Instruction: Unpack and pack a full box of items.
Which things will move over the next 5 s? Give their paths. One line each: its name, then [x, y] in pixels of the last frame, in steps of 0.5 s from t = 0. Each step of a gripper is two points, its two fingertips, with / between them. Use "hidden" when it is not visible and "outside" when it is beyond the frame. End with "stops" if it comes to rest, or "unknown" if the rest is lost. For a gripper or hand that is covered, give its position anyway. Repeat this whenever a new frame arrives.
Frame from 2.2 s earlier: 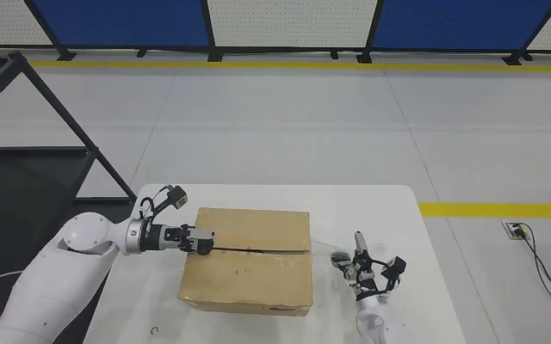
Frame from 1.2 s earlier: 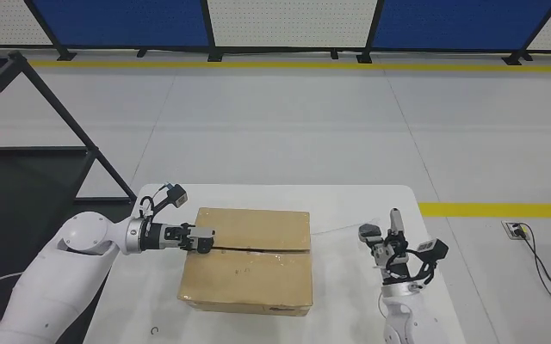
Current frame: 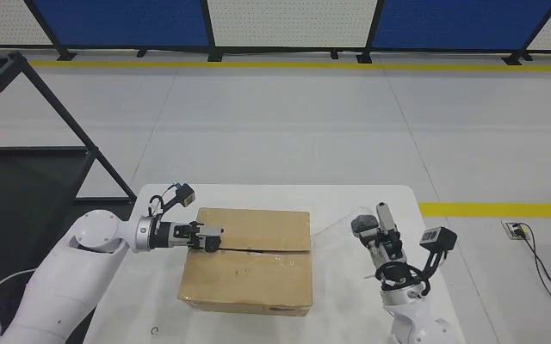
clear packing tape strip: [340, 230] [325, 226] [312, 227] [301, 231] [292, 238] [286, 244] [282, 246] [278, 246] [275, 247] [273, 247] [269, 248]
robot's left gripper: [218, 241]/[221, 229] [218, 242]/[221, 230] [219, 242]/[220, 230] [218, 241]/[218, 228] [217, 240]/[215, 227] [215, 239]/[212, 224] [213, 239]/[208, 224] [207, 238]/[201, 224] [201, 239]/[193, 224] [199, 240]/[188, 225] [197, 233]/[184, 217]
robot's right gripper: [382, 205]/[359, 218] [346, 208]/[336, 217] [307, 213]/[310, 218] [268, 226]/[285, 226] [241, 233]/[267, 232] [225, 240]/[255, 240] [218, 241]/[249, 240] [211, 243]/[245, 242] [205, 241]/[239, 240] [201, 239]/[236, 238] [200, 237]/[235, 237]

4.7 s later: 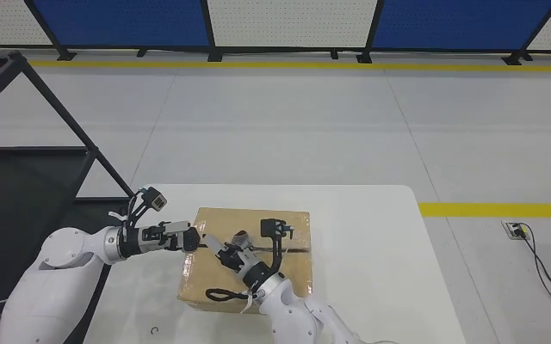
clear packing tape strip: [272, 247] [267, 248] [261, 249] [257, 250] [252, 250] stops
robot's left gripper: [198, 238]/[187, 223] [196, 235]/[184, 218] [196, 235]/[186, 217] [195, 234]/[185, 216] [195, 236]/[183, 218] [189, 223]/[174, 205] [190, 234]/[172, 218] [200, 248]/[188, 230] [204, 247]/[194, 229] stops
robot's right gripper: [204, 236]/[238, 237] [199, 238]/[234, 239] [195, 244]/[231, 243] [188, 247]/[226, 244] [198, 233]/[232, 236] [192, 236]/[227, 240] [201, 232]/[233, 238] [212, 229]/[240, 238] [236, 214]/[247, 240] [239, 218]/[255, 243] [256, 220]/[271, 246]

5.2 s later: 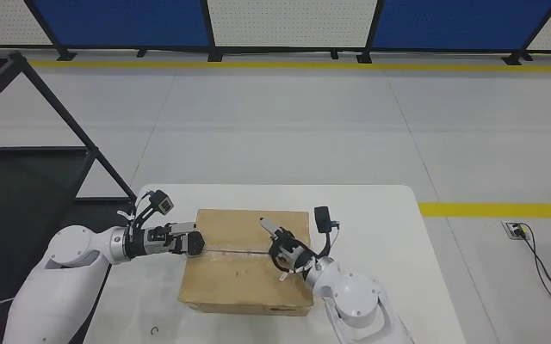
robot's left gripper: [203, 243]/[193, 224] [204, 242]/[195, 222] [205, 241]/[196, 222] [202, 242]/[193, 223] [194, 243]/[182, 223] [188, 247]/[176, 227] [189, 251]/[179, 230] [175, 238]/[161, 218] [195, 237]/[179, 219] [212, 243]/[203, 224] [204, 237]/[192, 218]
robot's right gripper: [262, 219]/[277, 246] [288, 213]/[299, 244] [305, 206]/[306, 236] [280, 217]/[283, 248] [260, 224]/[268, 252] [240, 223]/[253, 250] [240, 220]/[252, 248] [248, 221]/[260, 249] [284, 212]/[289, 242] [320, 214]/[316, 243] [262, 222]/[269, 249]

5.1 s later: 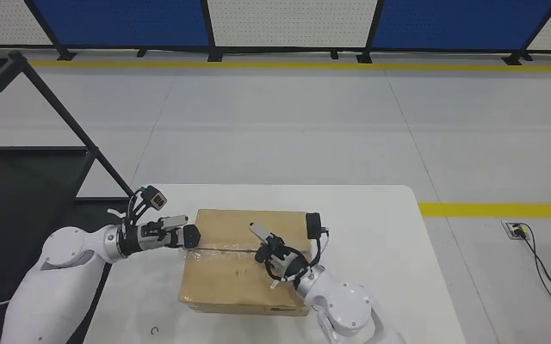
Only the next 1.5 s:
robot's left gripper: [199, 236]/[185, 217] [200, 236]/[186, 218] [200, 234]/[186, 215] [184, 215]/[158, 197]
robot's right gripper: [252, 224]/[263, 251] [284, 227]/[291, 254] [319, 221]/[319, 250] [350, 217]/[331, 240]

